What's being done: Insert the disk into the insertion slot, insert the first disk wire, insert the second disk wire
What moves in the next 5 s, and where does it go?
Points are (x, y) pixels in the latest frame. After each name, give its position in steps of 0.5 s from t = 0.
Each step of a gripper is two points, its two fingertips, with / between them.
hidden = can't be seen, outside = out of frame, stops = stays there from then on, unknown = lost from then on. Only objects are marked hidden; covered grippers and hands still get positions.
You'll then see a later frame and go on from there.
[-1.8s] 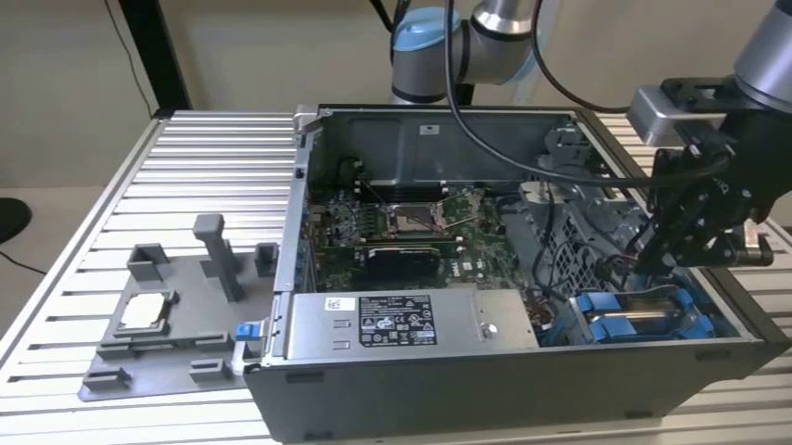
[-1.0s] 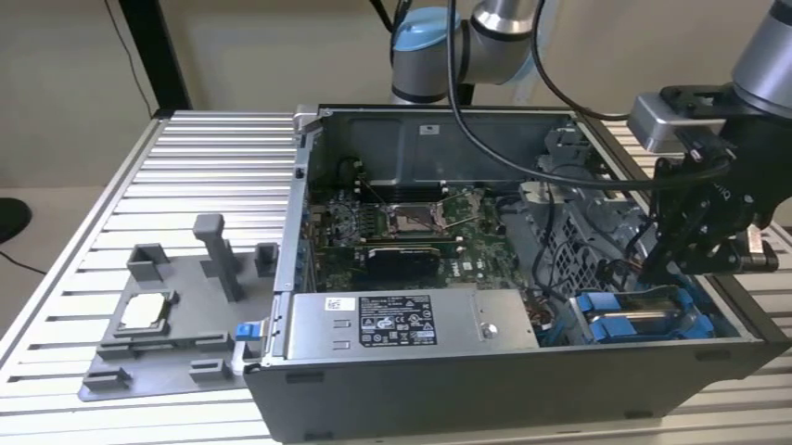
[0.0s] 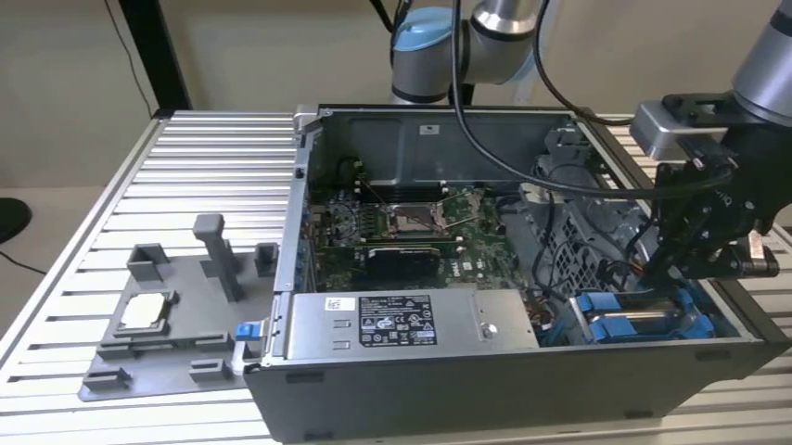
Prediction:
power plug with colored wires: (646, 283) (650, 288) (653, 292) stops

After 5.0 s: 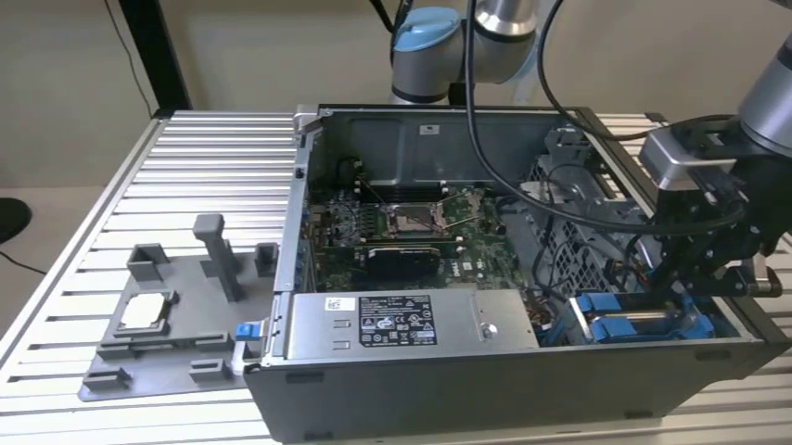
gripper: (662, 286)/(662, 286) (660, 288)/(660, 288) (660, 288)/(660, 288) (660, 289)/(660, 289) (659, 289)/(659, 289) (645, 249)/(689, 320) (649, 243)/(694, 315) (659, 229)/(708, 301) (671, 213)/(724, 285) (679, 204)/(734, 277) (679, 204)/(735, 277)

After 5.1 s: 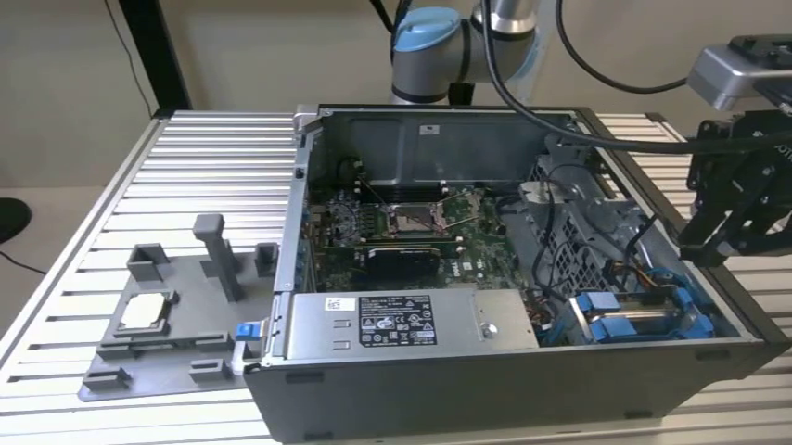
gripper: (681, 204)/(738, 276) (698, 203)/(756, 275) (696, 199)/(752, 268) (681, 191)/(733, 255) (677, 192)/(729, 256) (682, 193)/(735, 256) (687, 196)/(740, 261) (685, 200)/(738, 266) stops

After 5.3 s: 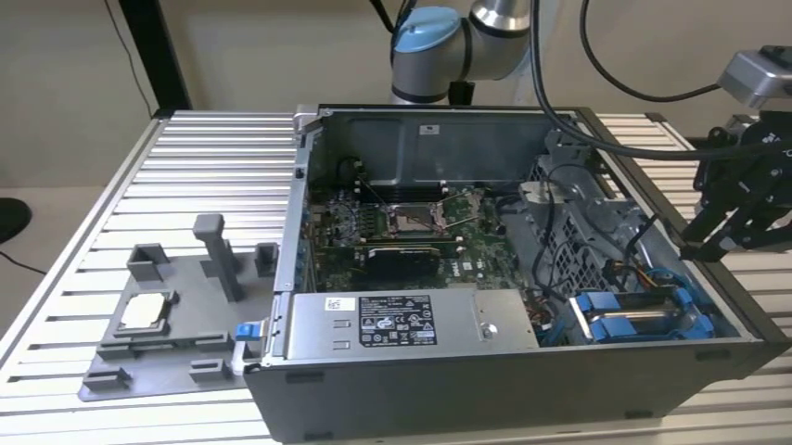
black data cable plug: (687, 252) (686, 252) (685, 252) (684, 251) (673, 255) (662, 259) (654, 262) (651, 267) (647, 273) (645, 277) (644, 280)
gripper: (683, 204)/(735, 270) (682, 204)/(735, 270) (697, 244)/(697, 244) (697, 244)/(697, 244) (697, 244)/(697, 244) (685, 247)/(685, 247) (668, 253)/(668, 253) (668, 258)/(668, 258) (661, 264)/(661, 264) stops

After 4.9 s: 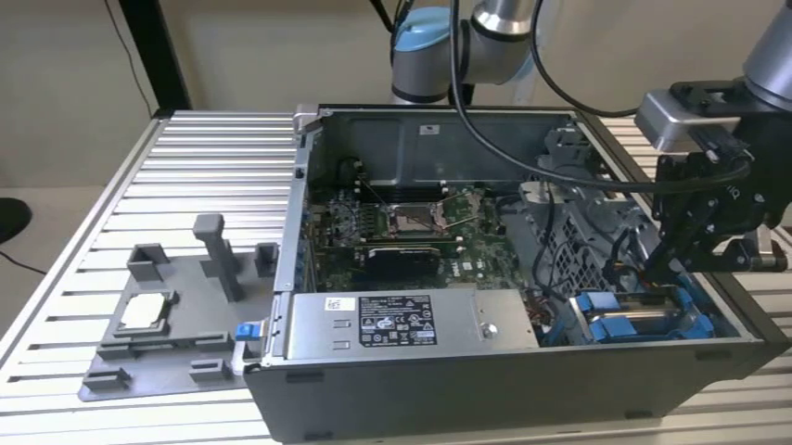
black data cable plug: (645, 279) (643, 282) (641, 285) (639, 288) (638, 289) (637, 291) (635, 292) stops

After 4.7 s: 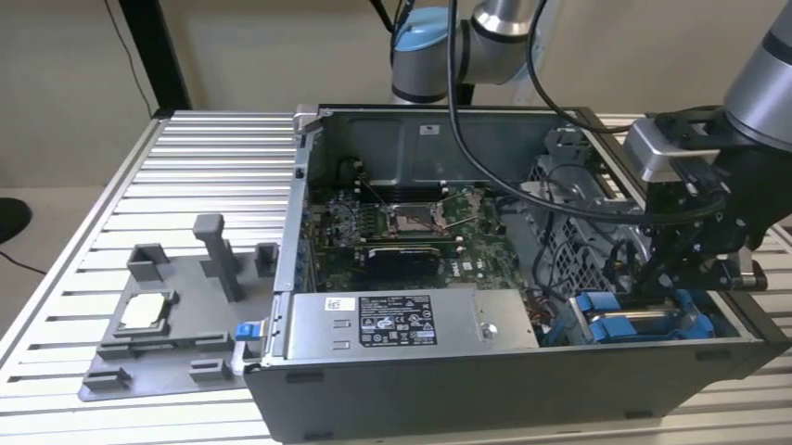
gripper: (651, 281)/(651, 281) (651, 282)/(651, 282) (650, 283)/(650, 283) (649, 284)/(649, 284) (649, 285)/(649, 285) (649, 285)/(649, 285) (648, 285)/(648, 285) (649, 285)/(649, 285) (646, 276)/(655, 292) (638, 240)/(681, 313) (643, 231)/(689, 304)

